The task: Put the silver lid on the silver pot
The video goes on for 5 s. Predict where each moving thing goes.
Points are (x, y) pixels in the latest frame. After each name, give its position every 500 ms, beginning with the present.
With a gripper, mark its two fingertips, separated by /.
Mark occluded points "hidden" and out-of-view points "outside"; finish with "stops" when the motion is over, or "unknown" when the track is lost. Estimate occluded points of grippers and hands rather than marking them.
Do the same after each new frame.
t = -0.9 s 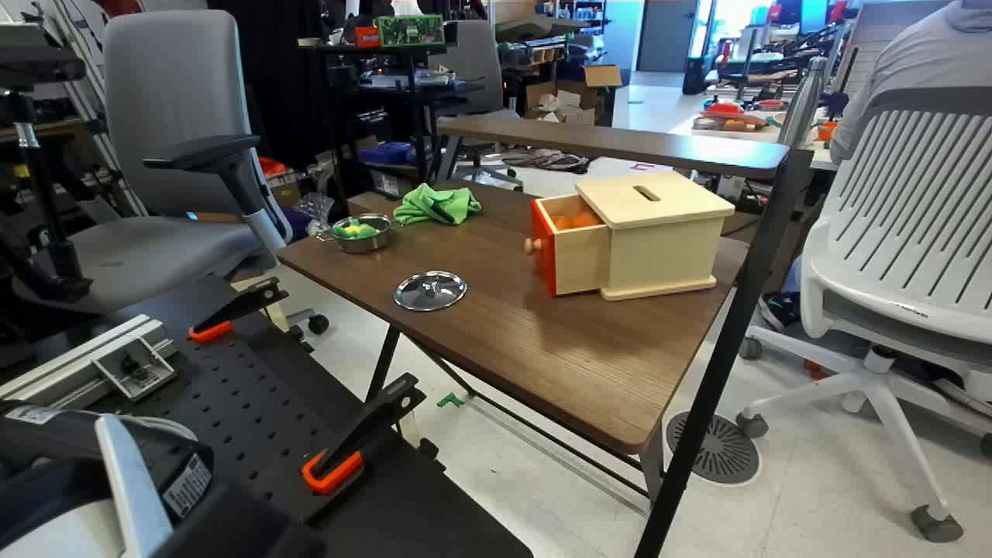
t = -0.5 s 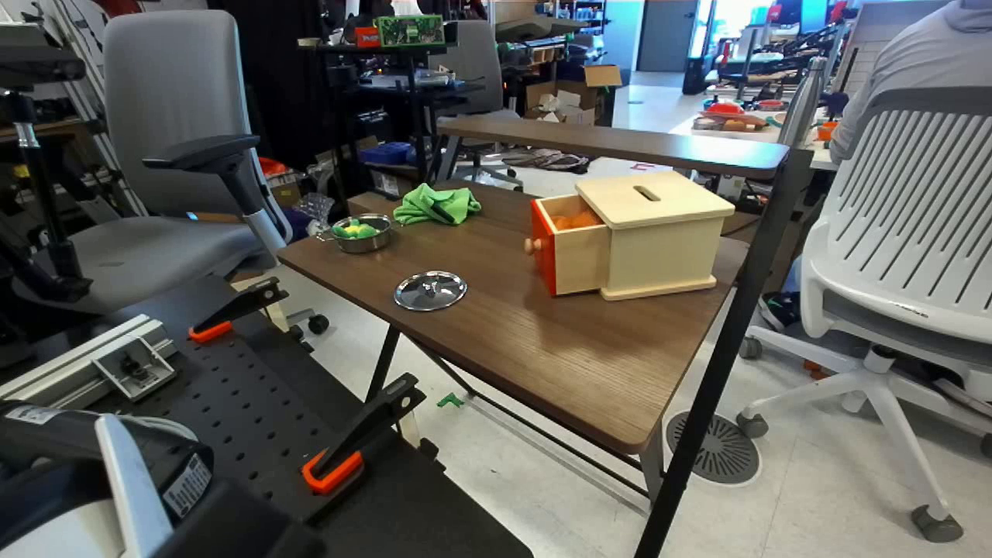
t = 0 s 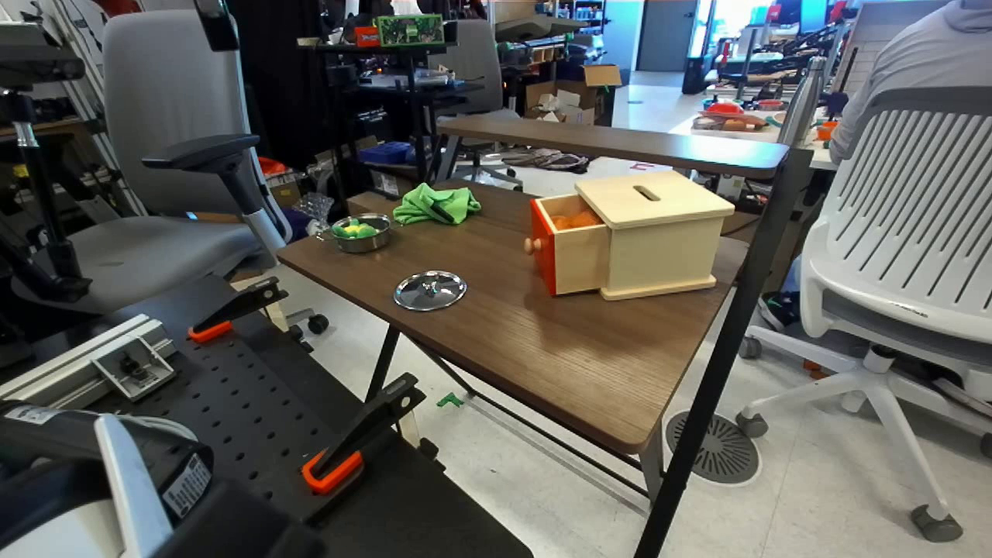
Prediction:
silver lid: (431, 290) (431, 290) (431, 290) (431, 290) (431, 290) (431, 290) (431, 290) (432, 293) (432, 291) (427, 284) (395, 246)
gripper: (226, 47)/(226, 42) (326, 122)/(319, 113) (386, 201)/(376, 188) (421, 258)/(408, 239) (434, 286)/(420, 264) (441, 287)/(425, 263) (437, 297)/(421, 270) (442, 299)/(429, 277) (440, 288)/(436, 282) (438, 286)/(435, 280) (407, 246)/(402, 242)

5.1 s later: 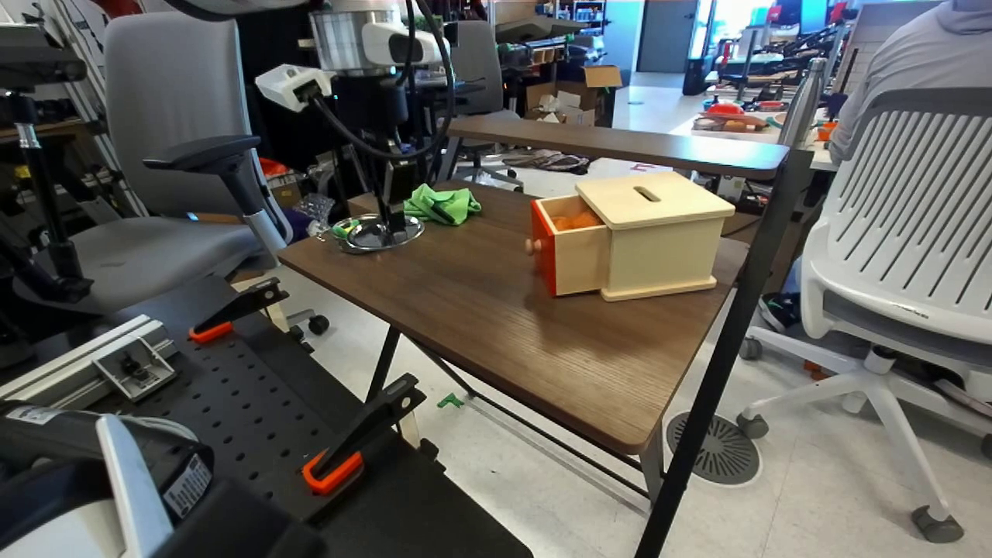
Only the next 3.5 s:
silver lid: (384, 233) (345, 193) (335, 188) (352, 206) (362, 223) stops
gripper: (397, 229)/(392, 225) (357, 187)/(350, 185) (346, 182)/(338, 181) (360, 203)/(354, 202) (373, 220)/(367, 219) (380, 218)/(372, 217) (387, 220)/(360, 216) (381, 201)/(346, 197)

